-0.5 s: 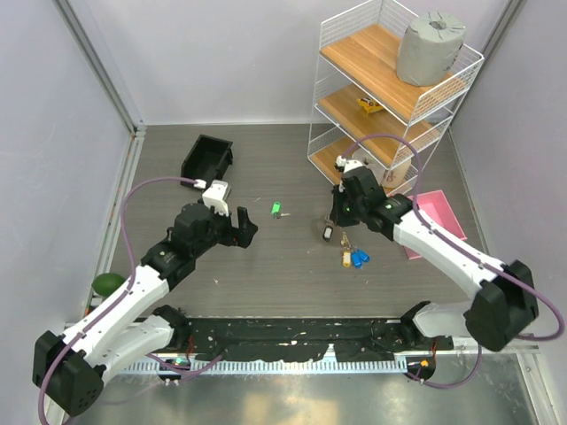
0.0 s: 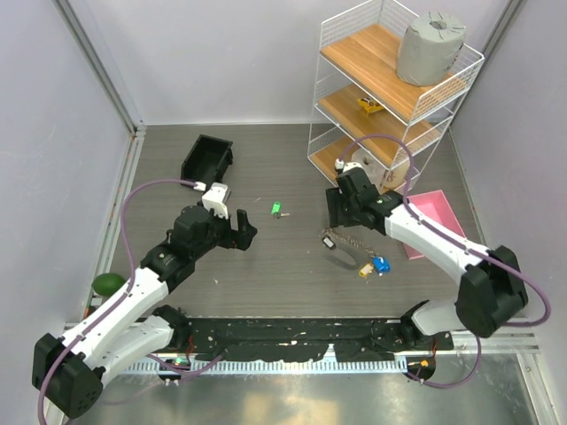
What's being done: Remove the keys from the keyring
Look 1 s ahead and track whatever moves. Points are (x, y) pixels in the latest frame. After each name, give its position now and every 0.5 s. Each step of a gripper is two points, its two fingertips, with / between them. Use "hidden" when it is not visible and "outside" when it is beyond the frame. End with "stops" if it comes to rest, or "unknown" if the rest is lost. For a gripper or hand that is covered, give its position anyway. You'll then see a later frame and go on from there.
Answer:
robot's left gripper: (231, 222)/(255, 229) (200, 215)/(229, 217) (158, 225)/(190, 220)
robot's right gripper: (332, 220)/(352, 217) (369, 204)/(399, 201) (421, 215)/(454, 216)

